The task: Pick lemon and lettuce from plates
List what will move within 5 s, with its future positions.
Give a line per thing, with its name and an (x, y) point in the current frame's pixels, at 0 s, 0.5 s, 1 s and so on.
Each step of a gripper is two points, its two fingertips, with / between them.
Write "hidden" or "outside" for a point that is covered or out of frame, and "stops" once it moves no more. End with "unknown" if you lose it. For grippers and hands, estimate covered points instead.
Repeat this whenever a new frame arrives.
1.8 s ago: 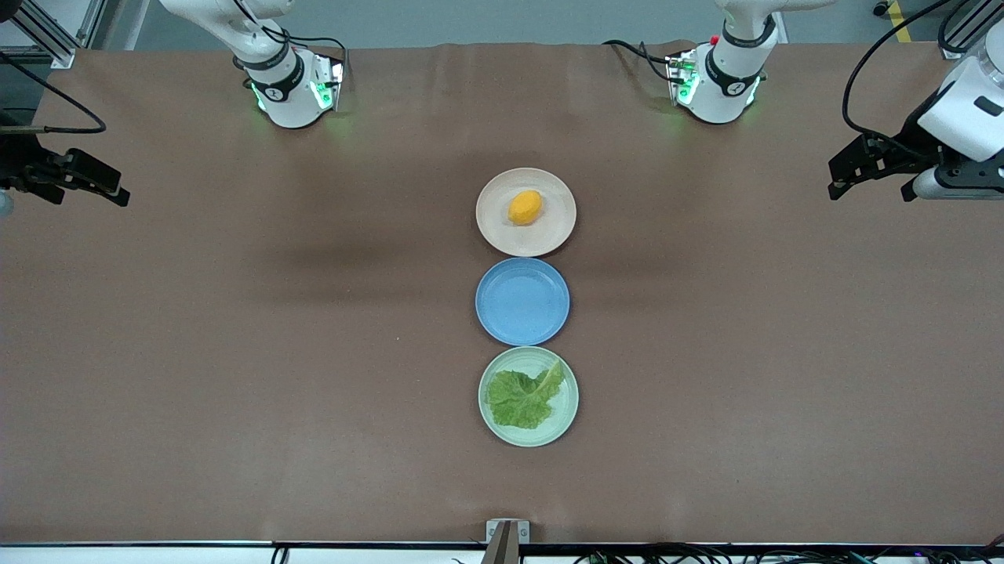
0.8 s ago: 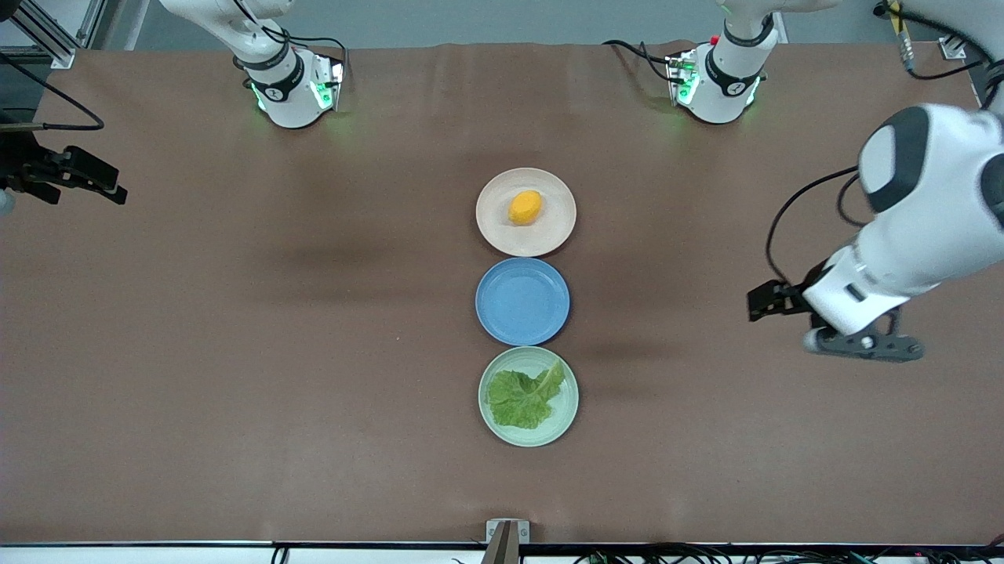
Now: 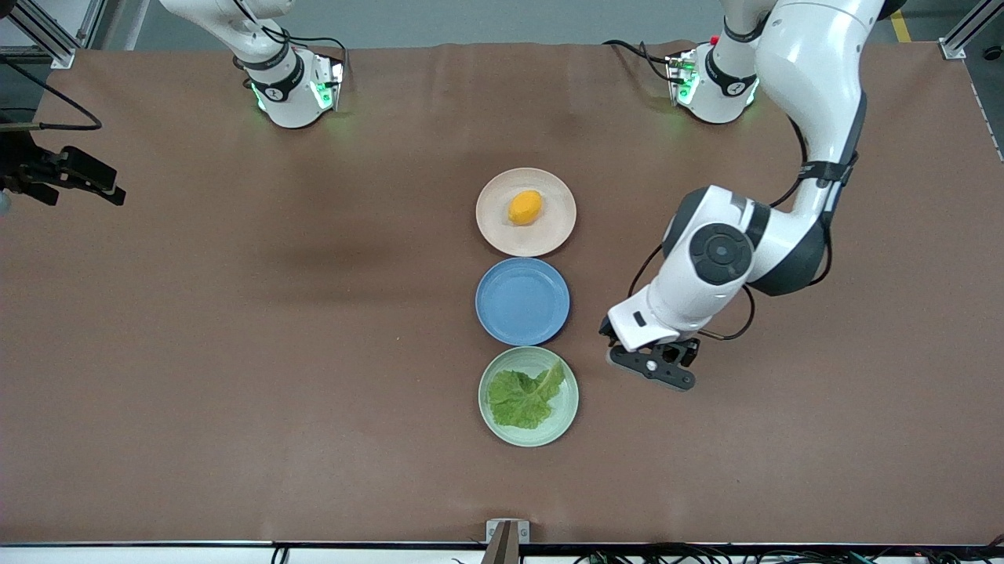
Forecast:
yellow lemon: (525, 207) (525, 207) (525, 207) (525, 207) (525, 207) (525, 207) (525, 207) (524, 209) (524, 211) (466, 252) (349, 311)
green lettuce leaf: (522, 396) (522, 396) (522, 396) (522, 396) (539, 408) (556, 420) (588, 424) (675, 400) (743, 375) (748, 367) (748, 364)
robot's left gripper: (613, 343)/(661, 362) (575, 358)/(617, 378) (529, 366)/(561, 384) (531, 374)/(549, 385) (540, 380)/(541, 381) (541, 390)/(542, 391) (623, 401)/(625, 402) (709, 373)/(712, 374) (760, 348)/(762, 348) (754, 340)/(762, 341) (763, 354)/(802, 358)
robot's right gripper: (59, 199)/(120, 199) (94, 227)/(151, 227) (189, 218)/(241, 231) (318, 208)/(362, 230) (421, 206)/(457, 228) (476, 202)/(507, 224) (501, 195)/(531, 217) (510, 202)/(538, 222) (516, 208)/(536, 221) (458, 254)/(483, 264) (332, 321)/(360, 326)

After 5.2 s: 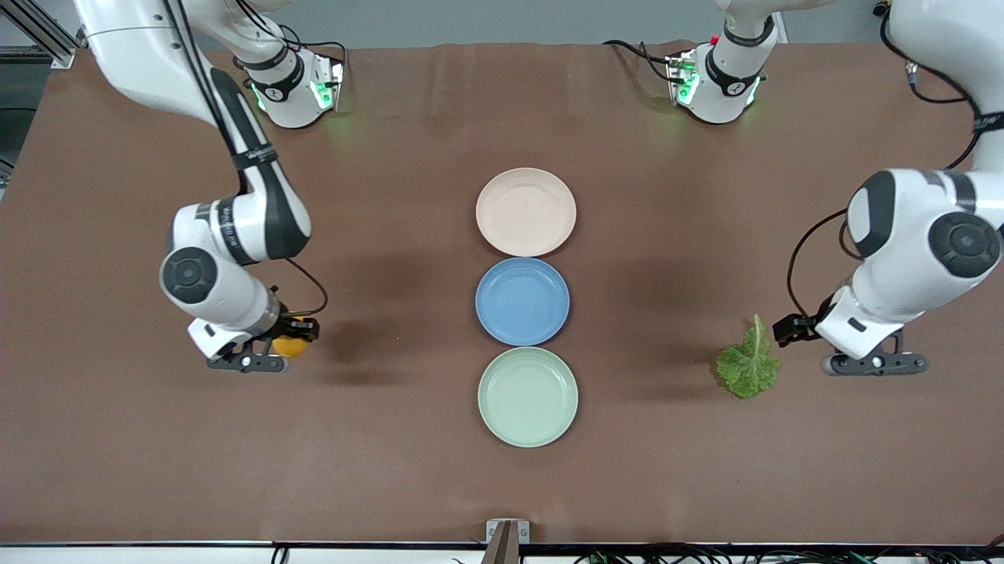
robot's left gripper: (784, 342)/(836, 341) (861, 289)/(928, 283) (864, 236)/(934, 233) (840, 195)/(906, 194) (837, 185)/(904, 185) (832, 186)/(898, 186) (833, 188)/(899, 188) (832, 189)/(898, 190) (834, 193)/(901, 193) (837, 195)/(903, 196) (828, 194)/(897, 194)
robot's right gripper: (277, 336)/(306, 338) (254, 344)/(281, 340) (262, 343)/(288, 338) (260, 343)/(289, 337) (244, 348)/(286, 340) (182, 339)/(229, 332) (109, 305)/(163, 302) (70, 286)/(126, 286) (53, 263)/(112, 263) (37, 237)/(96, 237) (40, 219)/(100, 217)

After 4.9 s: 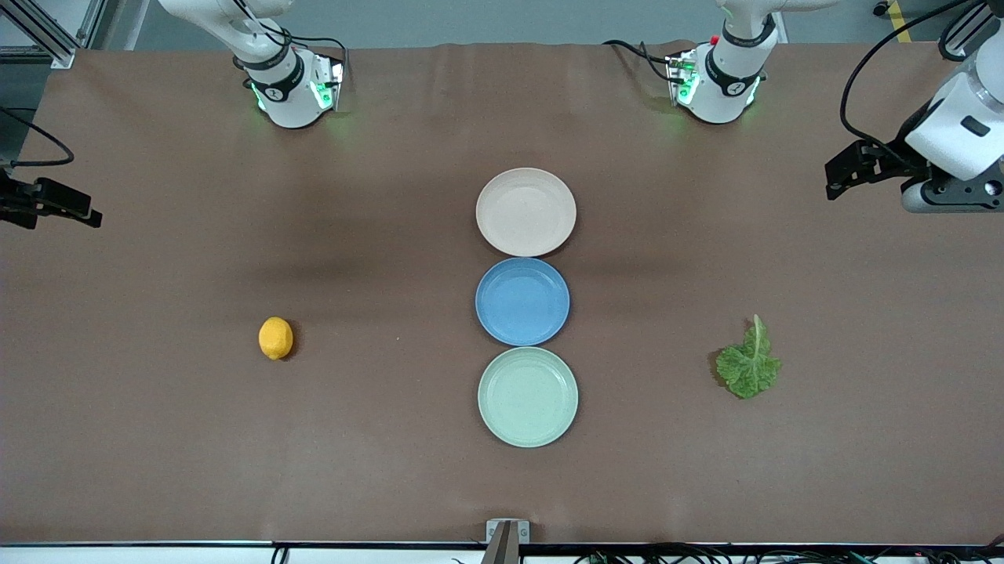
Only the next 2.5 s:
robot's right gripper: (38, 222)/(98, 221) (36, 206)/(97, 203) (25, 198)/(88, 196) stops

